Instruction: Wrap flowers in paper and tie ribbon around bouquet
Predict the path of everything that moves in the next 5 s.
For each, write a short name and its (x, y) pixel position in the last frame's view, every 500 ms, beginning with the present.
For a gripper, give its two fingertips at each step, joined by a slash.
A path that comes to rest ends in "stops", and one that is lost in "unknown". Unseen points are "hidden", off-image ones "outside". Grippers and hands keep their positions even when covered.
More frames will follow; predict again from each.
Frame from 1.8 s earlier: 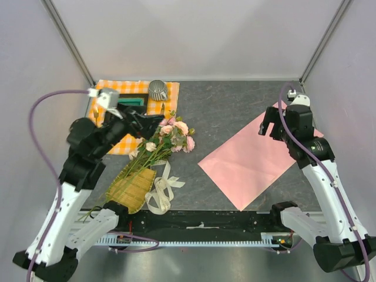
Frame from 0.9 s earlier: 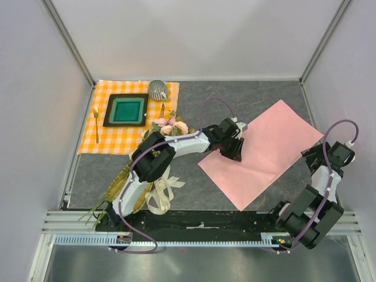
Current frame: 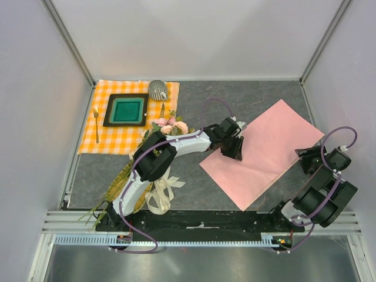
pink wrapping paper: (260, 154) (260, 153) (260, 153) (260, 152) (260, 151) (259, 152) (264, 150) (274, 143) (259, 142) (248, 144) (251, 139)
robot's left gripper: (238, 159)/(241, 160) (239, 159)/(242, 160) (239, 160)/(242, 160) (239, 160)/(242, 161) (239, 158)/(241, 159) (239, 158)/(241, 158) (238, 158)/(242, 158) (230, 126)/(243, 129) (206, 116)/(221, 122) (201, 119)/(204, 119) (205, 130)/(205, 130)
robot's right gripper: (296, 150)/(300, 159) (295, 149)/(297, 156) (292, 148)/(294, 154) (279, 143)/(281, 149) (272, 142)/(274, 148) (270, 145)/(272, 150) (277, 149)/(277, 149) (281, 99)/(281, 99) (224, 102)/(224, 102) (216, 99)/(216, 99) (241, 120)/(255, 122)

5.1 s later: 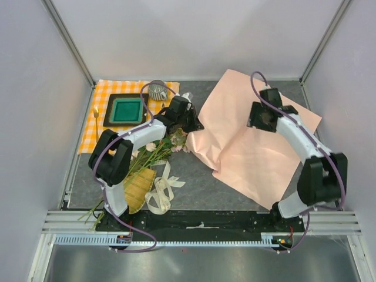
pink wrapping paper: (252, 138) (250, 129) (255, 133) (259, 135) (257, 128) (259, 135) stops
peach rose stem: (157, 147) (157, 147) (157, 147) (157, 147) (157, 147) (157, 147) (154, 146) (151, 144) (150, 134) (152, 117) (151, 115)
cream rose stem: (141, 157) (141, 157) (141, 157) (141, 157) (141, 157) (141, 157) (141, 157) (141, 157) (144, 155) (156, 140) (162, 133)
pink rose stem: (154, 145) (154, 145) (154, 145) (154, 145) (154, 145) (154, 145) (153, 145) (153, 145) (156, 141) (164, 137) (169, 138)
robot's left gripper: (204, 128)/(204, 128) (205, 122)/(205, 122) (215, 136)/(215, 136) (213, 151)/(213, 151) (210, 151)/(219, 148) (156, 133)/(168, 132) (142, 160)/(150, 161) (144, 163)/(149, 164) (141, 157)/(141, 157) (154, 132)/(154, 132) (145, 134)/(145, 134)
robot's right gripper: (250, 126)/(264, 129) (256, 148)/(268, 154) (266, 149)/(278, 155) (265, 145)/(278, 150) (265, 137)/(277, 142) (229, 130)/(244, 131) (212, 149)/(225, 149) (214, 149)/(227, 148) (214, 150)/(227, 150) (191, 156)/(203, 152) (169, 157)/(180, 153)

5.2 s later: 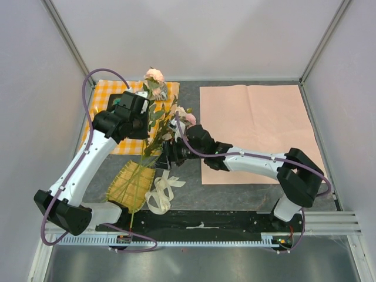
peach rose stem: (148, 116) (150, 112) (174, 92) (248, 80) (273, 102) (276, 98) (273, 98) stops
cream rose stem: (160, 135) (162, 133) (158, 127) (159, 139) (159, 139) (159, 139) (159, 139) (159, 139) (159, 137) (157, 114) (156, 91)
robot's left gripper: (146, 135)/(146, 135) (147, 135)/(147, 135) (127, 129)/(147, 128) (148, 139)/(164, 138) (167, 145)/(179, 146) (168, 146)/(180, 146) (168, 146)/(180, 147) (145, 147)/(161, 146) (145, 152)/(151, 154) (142, 153)/(150, 154) (136, 143)/(136, 143)
robot's right gripper: (153, 166)/(163, 160) (134, 176)/(140, 172) (146, 160)/(146, 160) (240, 121)/(240, 121) (258, 128)/(258, 128) (258, 127)/(258, 127) (255, 125)/(256, 126) (252, 117)/(262, 124) (222, 143)/(232, 144) stops

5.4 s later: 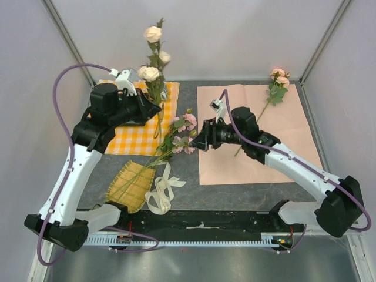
cream rose stem: (155, 70) (179, 93) (182, 89) (204, 91) (257, 100) (269, 106) (272, 110) stops
pink rose stem: (169, 140) (169, 140) (169, 140) (169, 140) (169, 140) (169, 140) (169, 140) (169, 140) (169, 139) (170, 138) (157, 128)
robot's left gripper: (160, 108)/(160, 108) (185, 121)/(185, 121) (186, 120)/(186, 120) (179, 116)/(189, 114) (164, 136)/(174, 137) (164, 139)/(174, 141) (145, 145)/(161, 146) (144, 156)/(152, 157) (147, 155)/(154, 156) (150, 152)/(155, 152) (151, 152)/(152, 152)
robot's right gripper: (190, 144)/(198, 141) (174, 143)/(176, 142) (183, 142)/(191, 137) (198, 130)/(198, 130) (250, 132)/(250, 132) (253, 134)/(253, 134) (250, 129)/(260, 134) (251, 126)/(265, 131) (223, 135)/(238, 136) stops

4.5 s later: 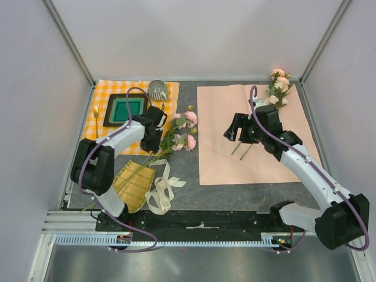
pink rose stem: (170, 137) (156, 127) (152, 87) (192, 97) (196, 104) (200, 103) (202, 112) (188, 125) (172, 130) stops
robot's left gripper: (150, 152)/(155, 152) (150, 152)/(152, 152) (152, 125)/(152, 125) (180, 117)/(180, 117) (181, 117)/(181, 117) (180, 115)/(180, 115) (178, 116)/(178, 116) (177, 116)/(177, 116) (152, 118)/(165, 116) (152, 141)/(162, 142) (155, 143)/(162, 144)
robot's right gripper: (225, 134)/(239, 136) (223, 135)/(237, 136) (205, 139)/(218, 139) (176, 140)/(182, 138) (167, 137)/(171, 139) (172, 133)/(178, 135) (156, 137)/(159, 139) (155, 136)/(157, 137) (188, 143)/(195, 146) (196, 141)/(203, 143) (197, 141)/(204, 143)

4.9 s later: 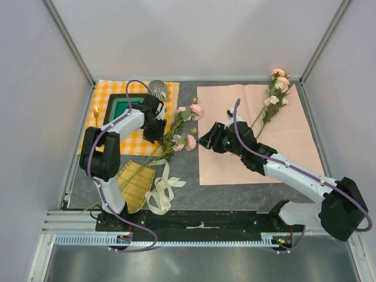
pink rose stem: (173, 130) (174, 129) (171, 124) (167, 107) (189, 107) (207, 94) (253, 86) (267, 94) stops
robot's left gripper: (155, 143)/(162, 144) (158, 144)/(167, 145) (162, 144)/(162, 145) (164, 115)/(164, 115) (183, 126)/(183, 126) (179, 124)/(188, 123) (156, 125)/(170, 127) (162, 138)/(176, 139) (163, 142)/(176, 143) (162, 152)/(174, 152) (155, 156)/(167, 158)
robot's right gripper: (197, 141)/(205, 143) (197, 143)/(204, 145) (196, 143)/(203, 145) (178, 147)/(187, 147) (167, 145)/(173, 146) (174, 145)/(174, 145) (240, 116)/(240, 116) (244, 124)/(244, 124) (246, 120)/(246, 120) (247, 118)/(247, 118) (245, 113)/(251, 119)

